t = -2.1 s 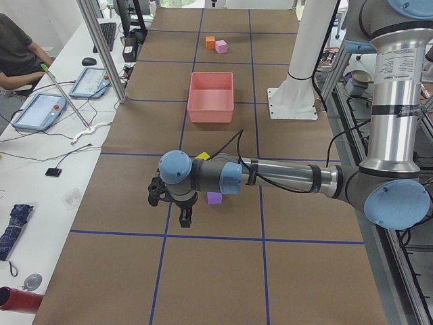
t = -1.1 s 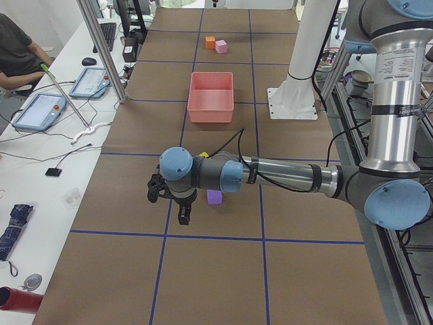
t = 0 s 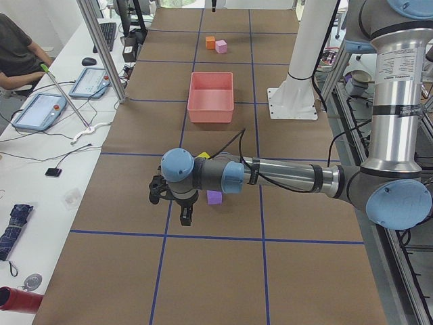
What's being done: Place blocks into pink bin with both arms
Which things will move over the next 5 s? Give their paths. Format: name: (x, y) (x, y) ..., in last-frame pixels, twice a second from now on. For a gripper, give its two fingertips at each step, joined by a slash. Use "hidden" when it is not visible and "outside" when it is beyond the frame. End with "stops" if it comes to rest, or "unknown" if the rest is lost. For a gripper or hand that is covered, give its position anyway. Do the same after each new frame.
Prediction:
pink block: (221, 47) (221, 47) (221, 47) (221, 47) (221, 47) (221, 47) (221, 47) (220, 46) (218, 45) (217, 45) (211, 53)
robot's left gripper: (189, 220)/(192, 196) (189, 220)/(192, 196) (189, 220)/(192, 197) (190, 221)/(192, 197) (190, 221)/(192, 197) (190, 221)/(192, 197) (190, 221)/(192, 197) (190, 221)/(192, 197) (190, 221)/(192, 197) (189, 217)/(191, 193) (186, 200)/(186, 177)
robot's right gripper: (212, 9)/(212, 4) (215, 18)/(214, 13) (220, 27)/(217, 22) (223, 33)/(220, 28) (221, 37)/(218, 32) (221, 40)/(218, 35) (222, 42)/(218, 37) (222, 43)/(218, 38) (221, 43)/(219, 39) (217, 41)/(215, 37) (206, 48)/(207, 45)

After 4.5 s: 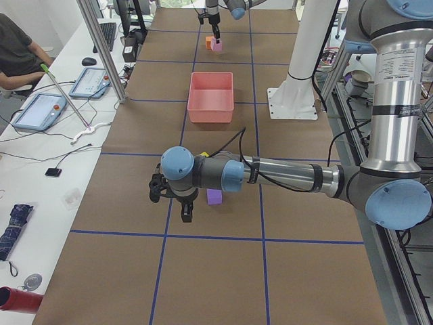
pink block: (216, 45) (210, 54) (204, 63) (206, 72) (210, 79) (210, 86) (208, 91) (208, 91) (208, 91) hidden hidden
yellow block: (204, 162) (204, 162) (204, 162) (204, 162) (204, 162) (204, 162) (204, 163) (204, 163) (204, 157) (202, 132) (200, 107)
robot's left gripper: (189, 216)/(191, 192) (186, 198)/(186, 175) (188, 173)/(184, 153) (195, 161)/(189, 144) (205, 160)/(197, 146) (206, 163)/(198, 149) (207, 166)/(200, 152) (208, 167)/(201, 155) (208, 164)/(203, 156) (208, 137)/(204, 129) (201, 102)/(196, 95)
robot's right gripper: (216, 41)/(215, 37) (206, 49)/(206, 47) (202, 59)/(204, 57) (207, 71)/(208, 67) (210, 76)/(211, 72) (209, 80)/(212, 76) (208, 80)/(211, 74) (207, 79)/(211, 74) (207, 77)/(210, 72) (204, 64)/(208, 59) (198, 50)/(203, 46)

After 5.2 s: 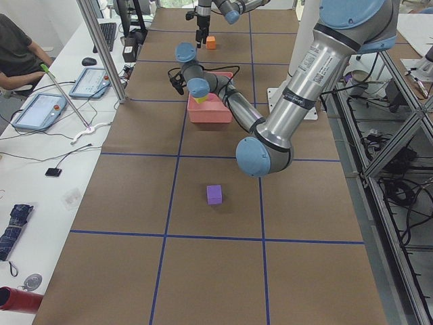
orange block: (210, 43) (210, 43) (210, 43) (210, 43) (210, 43) (210, 43) (210, 43) (210, 43) (203, 42) (204, 49) (213, 64)
yellow block: (200, 95) (205, 98) (210, 100) (213, 102) (213, 104) (213, 105) (213, 106) (213, 106) hidden hidden hidden
robot's left gripper: (202, 96)/(197, 89) (212, 100)/(207, 94) (215, 103)/(210, 97) (215, 104)/(210, 97) (216, 104)/(209, 95) (217, 104)/(208, 93) (216, 103)/(208, 92) (215, 99)/(207, 86) (215, 118)/(212, 102) (207, 159)/(210, 142) (196, 188)/(200, 170)
robot's right gripper: (197, 45)/(202, 41) (200, 36)/(203, 31) (206, 35)/(208, 28) (208, 36)/(208, 29) (209, 38)/(208, 31) (209, 40)/(207, 32) (208, 41)/(207, 34) (208, 40)/(207, 36) (198, 36)/(199, 33) (199, 45)/(201, 42) (213, 68)/(216, 64)

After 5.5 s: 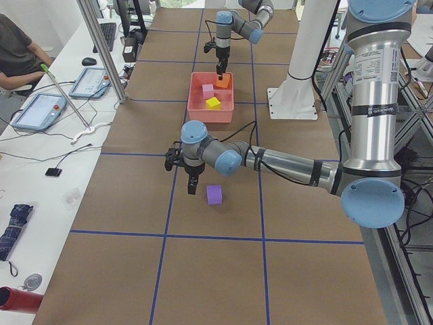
orange block: (223, 81) (222, 85) (221, 89) (221, 93) (221, 93) (221, 93) (221, 93) (221, 93) hidden hidden hidden
purple block: (214, 194) (214, 194) (214, 194) (214, 194) (214, 194) (214, 194) (214, 193) (211, 185) (213, 154) (216, 118) (219, 97)
robot's left gripper: (193, 193)/(197, 174) (195, 194)/(195, 175) (206, 192)/(204, 175) (212, 194)/(210, 177) (213, 196)/(211, 179) (215, 199)/(213, 183) (216, 202)/(213, 186) (213, 192)/(211, 182) (205, 146)/(202, 137) (211, 101)/(206, 93) (221, 98)/(216, 91)
robot's right gripper: (219, 78)/(222, 74) (219, 81)/(222, 77) (217, 80)/(221, 74) (214, 77)/(218, 71) (213, 76)/(217, 70) (211, 73)/(216, 68) (210, 67)/(214, 62) (207, 58)/(212, 54) (204, 40)/(209, 37) (204, 30)/(208, 27) (204, 30)/(208, 26)

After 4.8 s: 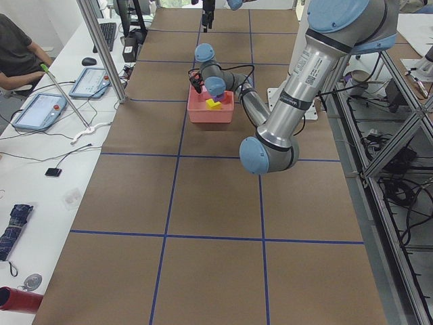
purple block: (218, 95) (221, 102) (224, 109) hidden hidden (224, 109) stops
robot's left gripper: (219, 97)/(215, 90) (222, 100)/(217, 93) (222, 101)/(214, 89) (221, 115)/(214, 101) (212, 150)/(212, 132) (195, 191)/(202, 171) (192, 210)/(199, 189) stops
robot's right gripper: (204, 30)/(208, 26) (204, 30)/(208, 26) (203, 29)/(208, 26) (203, 23)/(207, 19) (207, 14)/(209, 10) (214, 11)/(214, 7) (215, 6)/(215, 2) stops

